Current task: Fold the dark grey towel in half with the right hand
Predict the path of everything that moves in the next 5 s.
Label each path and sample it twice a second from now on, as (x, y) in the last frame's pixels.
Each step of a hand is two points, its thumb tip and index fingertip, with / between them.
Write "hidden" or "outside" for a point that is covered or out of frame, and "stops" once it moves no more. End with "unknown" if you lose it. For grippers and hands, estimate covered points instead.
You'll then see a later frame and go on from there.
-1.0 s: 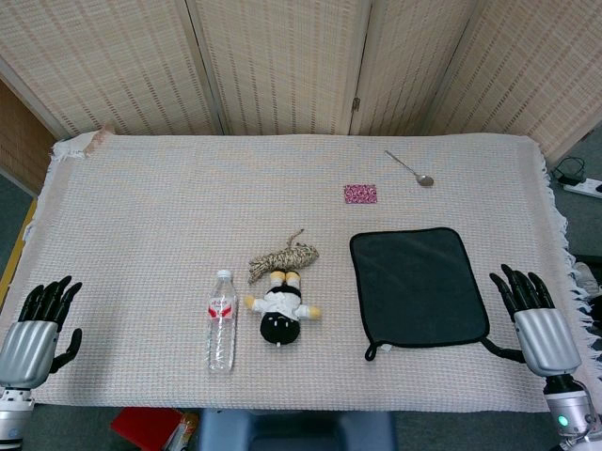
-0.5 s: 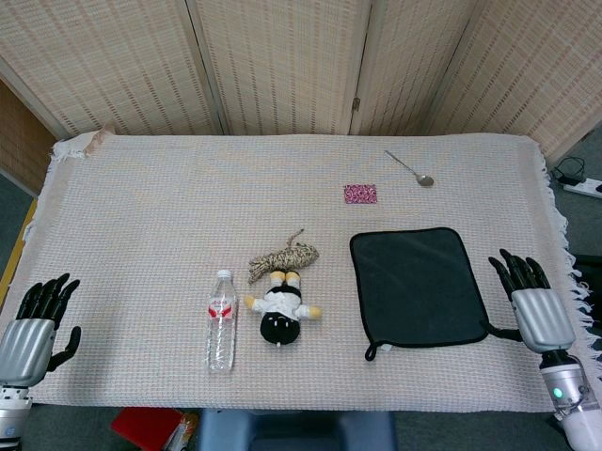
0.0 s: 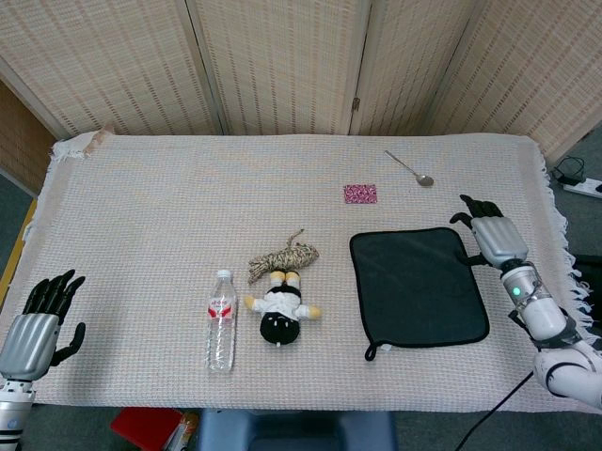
dark grey towel with yellow underside: (418, 288) (418, 288) (418, 288) (418, 288) (419, 289) (418, 291) (418, 298) (421, 307) (422, 313) stops
right robot hand: (459, 258)/(451, 221) (429, 246)/(422, 221) (412, 241)/(405, 224) (409, 244)/(403, 229) (412, 244)/(407, 234) (411, 245)/(405, 237) (415, 271)/(407, 262) (412, 303)/(405, 292) (413, 322)/(406, 310) (419, 327)/(412, 314) (428, 330)/(409, 303)

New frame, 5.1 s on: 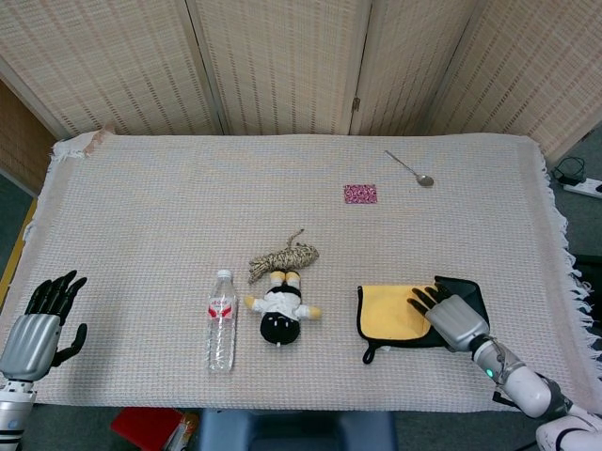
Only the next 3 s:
right robot hand: (430, 331)/(408, 300) (434, 296)/(417, 271) (423, 284)/(412, 269) (432, 294)/(422, 280) (455, 321)/(444, 305) (482, 349)/(462, 315) (515, 344)/(507, 294)

